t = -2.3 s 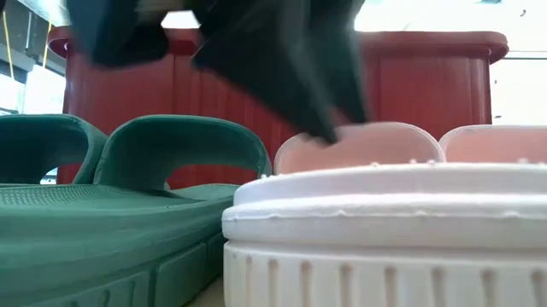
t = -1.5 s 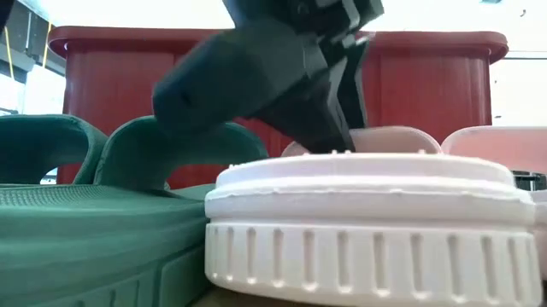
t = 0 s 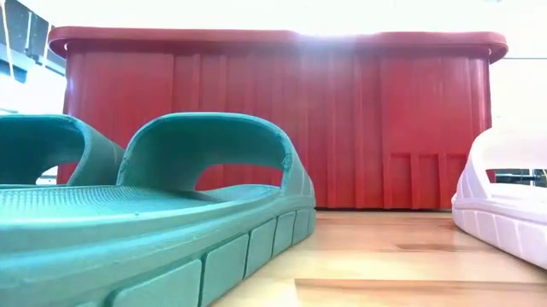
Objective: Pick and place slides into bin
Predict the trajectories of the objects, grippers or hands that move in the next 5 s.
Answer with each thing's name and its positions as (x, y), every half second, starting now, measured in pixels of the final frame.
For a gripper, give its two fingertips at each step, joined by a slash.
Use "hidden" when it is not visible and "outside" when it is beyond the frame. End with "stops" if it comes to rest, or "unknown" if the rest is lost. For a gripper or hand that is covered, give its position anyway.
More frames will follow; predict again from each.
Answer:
left gripper: outside outside (239, 78)/(250, 77) (236, 92)/(246, 90) (227, 121)/(237, 119) (223, 142)/(233, 141) (219, 151)/(237, 149) (222, 134)/(243, 132) (231, 104)/(249, 102) (239, 73)/(256, 72) (272, 28)/(281, 28)
right gripper: outside outside (398, 16)/(406, 23) (391, 18)/(397, 22) (388, 14)/(395, 18) (387, 12)/(394, 17) (387, 17)/(394, 22) (388, 17)/(394, 22) (390, 12)/(395, 16) (392, 7)/(396, 11) outside

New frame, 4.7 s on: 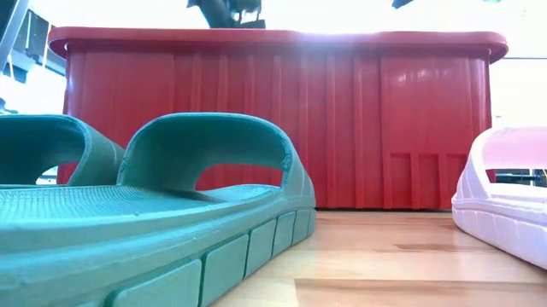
pink slide sandal: (511, 198) (511, 198) (511, 198) (511, 197) (509, 194) (505, 193) (503, 193) (503, 193) (503, 193) (503, 192) (498, 188)
left gripper: (243, 61)/(258, 60) (278, 16)/(286, 18) (261, 12)/(271, 16) (245, 11)/(258, 16) (240, 18)/(253, 21) stops
right gripper: (392, 5)/(397, 9) outside outside outside outside outside outside outside outside outside (538, 168)/(533, 145)

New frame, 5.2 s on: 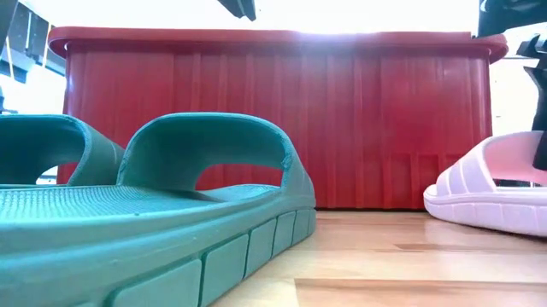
pink slide sandal: (496, 186) (471, 137) (447, 88) (427, 49) hidden hidden (308, 9) (300, 30) hidden hidden hidden
left gripper: (241, 18)/(254, 20) (236, 13)/(251, 17) (232, 9)/(248, 14) (228, 5)/(245, 12) outside outside outside outside outside outside outside
right gripper: (538, 168)/(533, 145) outside outside outside outside outside outside (297, 39)/(309, 39) (286, 103)/(298, 103) (281, 143)/(293, 143) (285, 148)/(297, 148)

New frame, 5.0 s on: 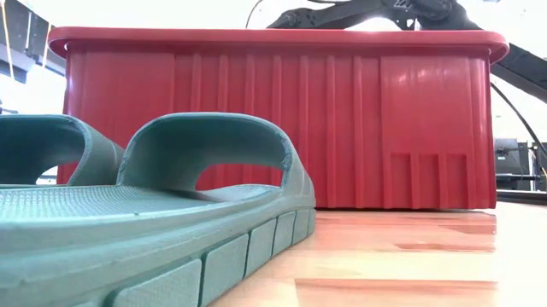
right gripper: (285, 148)/(297, 148) (284, 148)/(299, 148) (279, 148)/(304, 148) (281, 146)/(306, 146) (282, 129)/(307, 129) (279, 107)/(304, 107) outside outside outside outside outside

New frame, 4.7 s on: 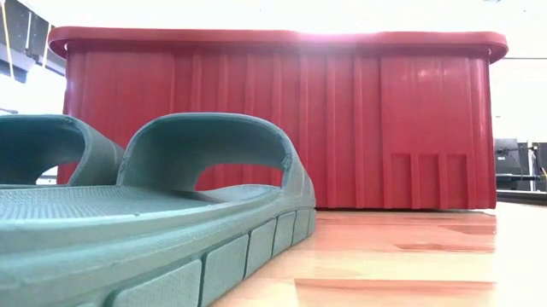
green slide sandal: (53, 179) (53, 179) (56, 179) (61, 180) (65, 181) (70, 155) (154, 24) hidden hidden (232, 14) hidden
green slide sandal: (154, 213) (154, 213) (154, 213) (154, 213) (154, 213) (156, 213) (193, 218) stops
left gripper: outside outside (12, 133)/(53, 128) (20, 146)/(57, 136) (34, 167)/(65, 150) (53, 143)/(63, 130) outside outside outside outside (219, 63)/(229, 61)

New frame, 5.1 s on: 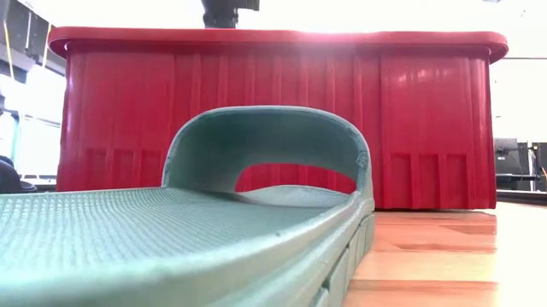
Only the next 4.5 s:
left gripper: (219, 63)/(229, 61) (217, 90)/(227, 89) (215, 118)/(226, 116) (214, 145)/(224, 143) (207, 147)/(226, 145) (202, 148)/(228, 147) (198, 139)/(225, 137) (192, 123)/(219, 121) (186, 107)/(212, 105) (225, 36)/(237, 38)

